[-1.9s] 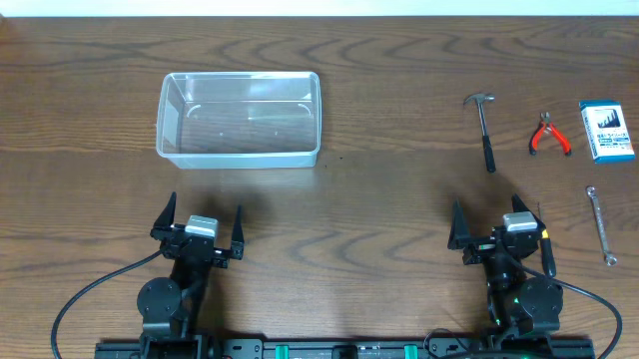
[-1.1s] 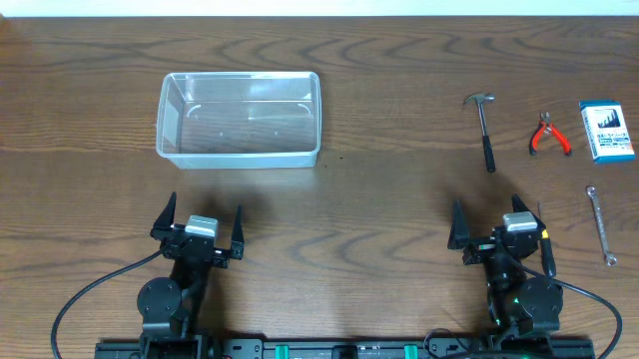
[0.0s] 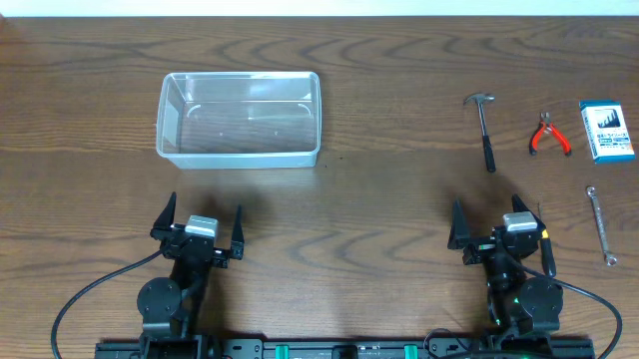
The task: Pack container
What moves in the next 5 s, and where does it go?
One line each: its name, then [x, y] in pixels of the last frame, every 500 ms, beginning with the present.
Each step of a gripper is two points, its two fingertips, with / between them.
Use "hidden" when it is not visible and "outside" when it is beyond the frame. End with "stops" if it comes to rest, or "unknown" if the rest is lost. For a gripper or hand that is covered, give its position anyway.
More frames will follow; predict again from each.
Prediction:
robot's left gripper: [184, 195]/[239, 206] [184, 195]/[239, 206] [184, 195]/[239, 206] [187, 198]/[239, 203] [199, 200]/[248, 208] [101, 81]/[175, 84] [117, 123]/[183, 119] [60, 103]/[132, 89] [29, 150]/[77, 114] [43, 121]/[97, 98] [53, 95]/[112, 84]
robot's right gripper: [457, 202]/[511, 196] [457, 202]/[511, 196] [457, 202]/[511, 197] [460, 199]/[505, 200] [463, 194]/[492, 192] [452, 229]/[486, 235] [447, 215]/[488, 217] [443, 120]/[493, 125] [414, 127]/[465, 131] [357, 118]/[409, 106] [326, 105]/[374, 86]

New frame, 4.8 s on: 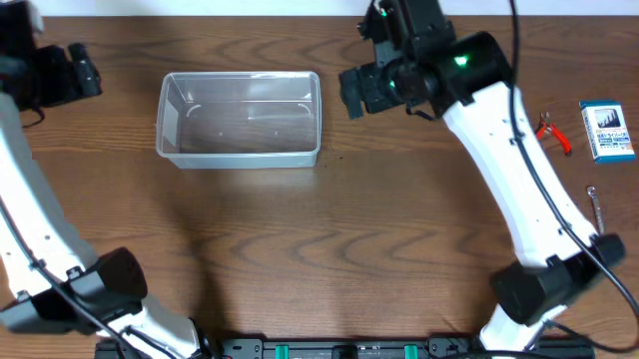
robot's left gripper: [35, 86]/[98, 74] [69, 97]/[123, 86] [71, 92]/[124, 80] [92, 90]/[144, 85] [118, 108]/[163, 104] [125, 106]/[170, 105] [148, 115]/[190, 117] [146, 111]/[189, 114] [146, 109]/[188, 112] [147, 110]/[189, 113] [151, 115]/[192, 117]
robot's right gripper: [343, 97]/[394, 82] [313, 109]/[360, 88] [306, 119]/[349, 103] [301, 111]/[344, 97] [300, 109]/[344, 95] [303, 120]/[345, 105] [304, 124]/[346, 110] stops

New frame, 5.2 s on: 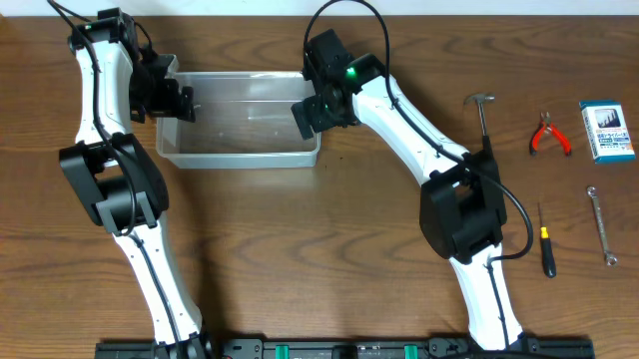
clear plastic container: [239, 119] [242, 119] [248, 130] [248, 131] [258, 127] [273, 120] [288, 113] [315, 125] [329, 143] [339, 147] [338, 153]
robot's left gripper: [152, 116]/[193, 119] [163, 117]/[184, 118] [170, 118]/[180, 119] [167, 118]/[184, 118] [159, 117]/[199, 116] [157, 94]/[197, 92] [127, 42]/[175, 39] [127, 45]/[175, 41] [127, 49]/[175, 44] [123, 54]/[171, 47] [123, 54]/[171, 48]
robot's right gripper: [304, 127]/[344, 113] [317, 120]/[328, 116] [324, 114]/[325, 113] [324, 113]/[325, 113] [323, 112]/[324, 112] [344, 103]/[344, 103] [364, 108]/[364, 108] [401, 124]/[401, 124] [410, 137]/[411, 137] [423, 135]/[424, 135] [419, 148]/[420, 148]

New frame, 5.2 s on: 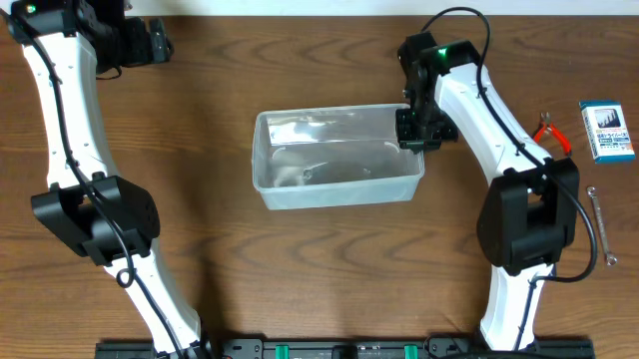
clear plastic container: [337, 156] [337, 151] [337, 147] [338, 146] [352, 156] stops
robot's right gripper: [419, 152]/[420, 152] [417, 147]/[418, 147] [417, 151]/[418, 151] [420, 155]/[420, 155] [432, 158]/[433, 157] stops

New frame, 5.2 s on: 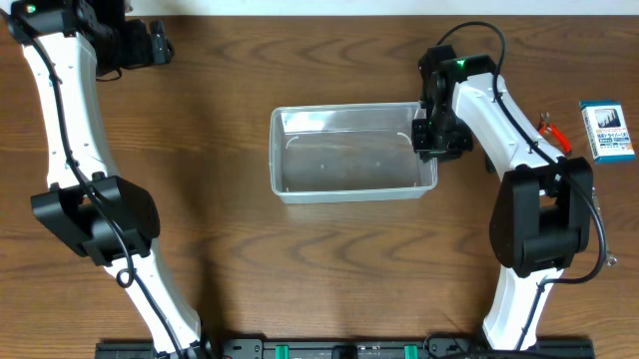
robot's right gripper: [426, 160]/[442, 160] [413, 158]/[452, 157] [423, 128]/[477, 129] [461, 135]/[524, 142] [512, 126]/[576, 143] [530, 111]/[596, 116] [499, 102]/[553, 102] [488, 106]/[537, 104] [483, 116]/[530, 113] [477, 113]/[521, 110] [468, 115]/[512, 111]

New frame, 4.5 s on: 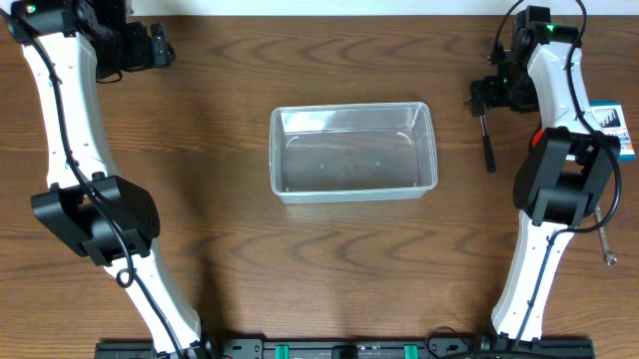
small black-handled hammer: [484, 131] [484, 131] [484, 131] [484, 131] [484, 131] [484, 131] [484, 131] [484, 131] [484, 131] [488, 121] [475, 94]
robot's right gripper: [477, 113]/[521, 110] [468, 115]/[512, 111] [466, 115]/[509, 111] [467, 121]/[509, 117] [468, 127]/[510, 122] [468, 126]/[510, 122] [477, 122]/[500, 120] [480, 119]/[495, 117] [481, 118]/[487, 117] [487, 114]/[487, 114] [487, 61]/[487, 61]

